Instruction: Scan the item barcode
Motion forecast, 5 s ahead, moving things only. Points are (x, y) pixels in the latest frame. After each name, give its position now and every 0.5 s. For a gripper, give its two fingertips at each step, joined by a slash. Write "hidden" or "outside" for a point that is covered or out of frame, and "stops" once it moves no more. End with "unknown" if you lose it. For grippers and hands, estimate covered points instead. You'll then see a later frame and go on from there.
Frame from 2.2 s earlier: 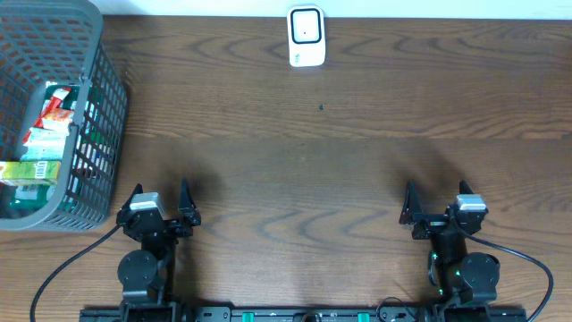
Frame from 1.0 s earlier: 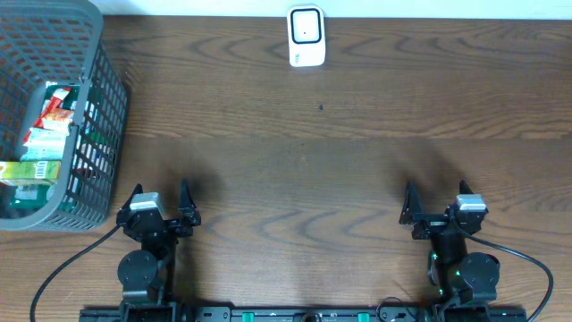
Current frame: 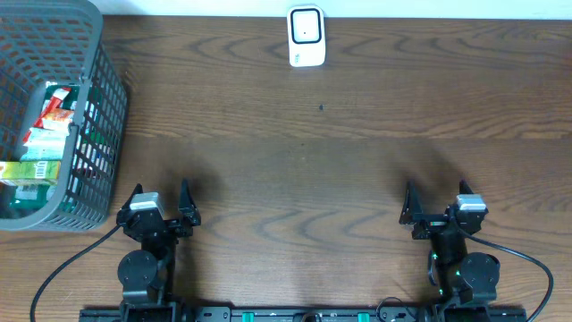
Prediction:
left gripper: (139, 184)/(184, 179) (139, 184)/(184, 179) (139, 184)/(184, 179) (141, 182)/(186, 178) (143, 180)/(188, 176) (146, 182)/(192, 177) (141, 157)/(184, 154) (122, 98)/(163, 101) (74, 79)/(111, 80) (2, 100)/(27, 96) (9, 132)/(36, 128)

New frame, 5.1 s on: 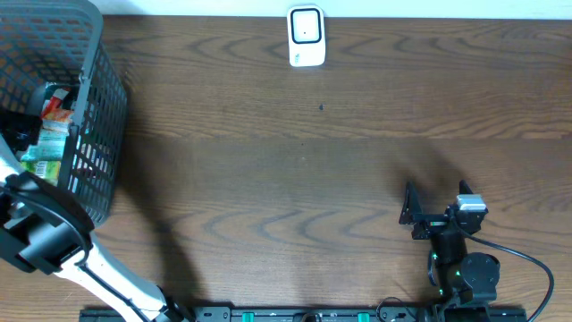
green and yellow carton: (29, 173) (29, 173) (29, 173) (29, 172) (29, 171) (30, 170) (8, 148) (40, 101) (171, 91) (292, 118) (348, 140)
left gripper: (11, 139)/(38, 134) (16, 154)/(36, 142) (22, 169)/(35, 149) (27, 181)/(34, 156) (27, 181)/(34, 157) (27, 180)/(34, 158) (5, 158)/(12, 138) (35, 109)/(45, 91) (161, 95)/(180, 87) (281, 119)/(304, 121) (338, 140)/(360, 145)

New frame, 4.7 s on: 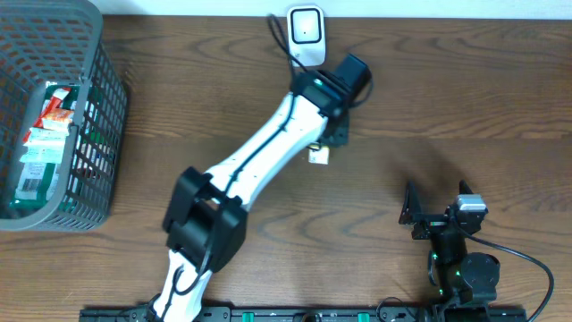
green and yellow carton: (323, 132) (366, 146) (381, 155) stops
left gripper: (312, 132)/(334, 136) (355, 146)/(377, 150) (369, 157)/(391, 161) (362, 146)/(399, 157) (212, 92)/(253, 96) (0, 100)/(29, 94) (45, 121)/(73, 112) (51, 121)/(81, 112) (55, 121)/(85, 112) (57, 132)/(88, 123) (61, 144)/(94, 135)

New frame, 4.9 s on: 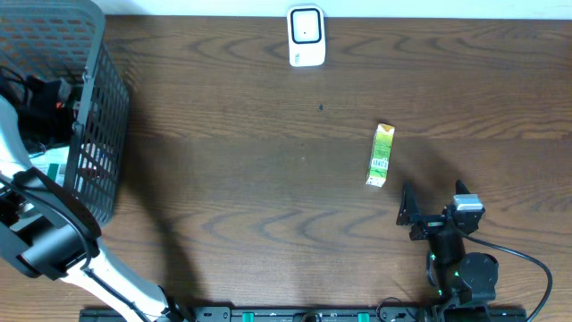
jar with green lid: (92, 154) (92, 154) (92, 154) (92, 154) (91, 153) (90, 152) hidden hidden (210, 122) (266, 139) (322, 156)
left gripper: (59, 141)/(91, 132) (67, 151)/(100, 142) (70, 154)/(103, 145) (72, 154)/(105, 149) (74, 152)/(105, 150) (57, 140)/(88, 137) (21, 107)/(52, 99) (111, 117)/(146, 107) (191, 128)/(228, 119) (249, 140)/(283, 140) (307, 152)/(338, 160)

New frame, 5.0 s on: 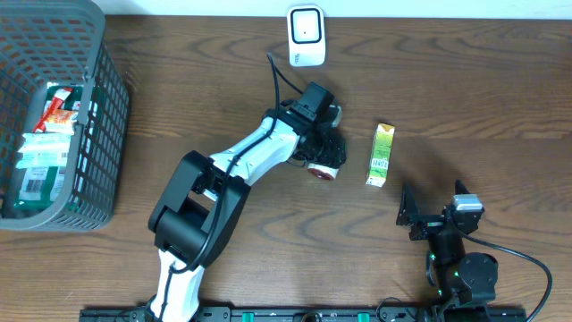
jar with green lid: (326, 157) (325, 156) (325, 156) (325, 156) (325, 156) (327, 156) (329, 156) (330, 156) (330, 156) (334, 157) (343, 162)
left gripper: (311, 153)/(341, 161) (303, 150)/(345, 160) (299, 145)/(342, 156) (299, 153)/(339, 167) (303, 156)/(341, 172) (316, 158)/(354, 175) (320, 160)/(358, 176) (317, 160)/(355, 175) (316, 161)/(349, 176) (319, 162)/(350, 174) (326, 163)/(360, 167)

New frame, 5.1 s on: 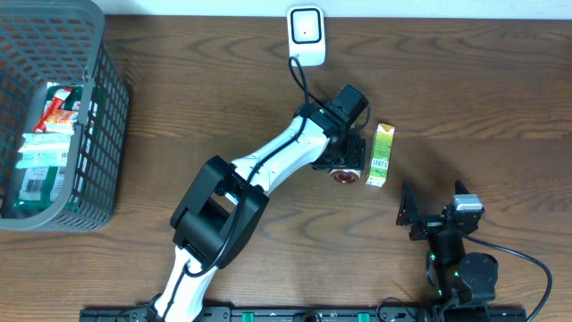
jar with green lid: (345, 163) (348, 157) (349, 161) (352, 163) (356, 165) stops
left gripper: (328, 164)/(362, 165) (331, 159)/(365, 160) (333, 162)/(366, 162) (335, 164)/(368, 162) (338, 166)/(372, 166) (340, 170)/(378, 172) (337, 166)/(377, 170) (326, 150)/(368, 156) (272, 114)/(314, 117) (163, 82)/(204, 72) (116, 80)/(155, 64)

